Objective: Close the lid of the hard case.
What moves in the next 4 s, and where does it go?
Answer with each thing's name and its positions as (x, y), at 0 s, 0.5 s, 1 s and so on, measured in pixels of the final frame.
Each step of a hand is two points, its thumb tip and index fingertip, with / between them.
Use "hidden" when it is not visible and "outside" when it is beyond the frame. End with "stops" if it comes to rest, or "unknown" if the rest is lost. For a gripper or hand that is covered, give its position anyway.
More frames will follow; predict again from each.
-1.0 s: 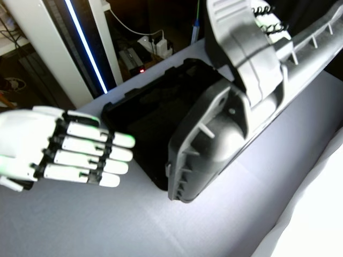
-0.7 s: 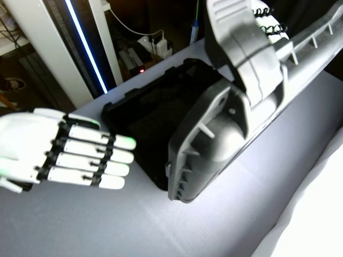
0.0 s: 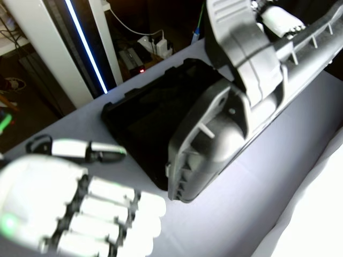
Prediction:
black hard case lid: (248, 104) (248, 104) (246, 101) (235, 92) (217, 88) (192, 89) (179, 95) (179, 102) (179, 108)
left white robot hand: (126, 154)/(166, 207) (147, 169)/(196, 238) (160, 147)/(218, 199) (152, 137)/(208, 183) (139, 125)/(193, 163) (129, 127)/(180, 152) (121, 127)/(171, 150) (113, 128)/(156, 156) (106, 128)/(145, 158)
right white robot hand: (264, 55)/(310, 77) (276, 63)/(331, 86) (275, 62)/(332, 88) (268, 48)/(326, 70) (261, 36)/(310, 62) (250, 32)/(294, 60) (238, 35)/(280, 65) (229, 39)/(270, 63) (221, 42)/(260, 59)

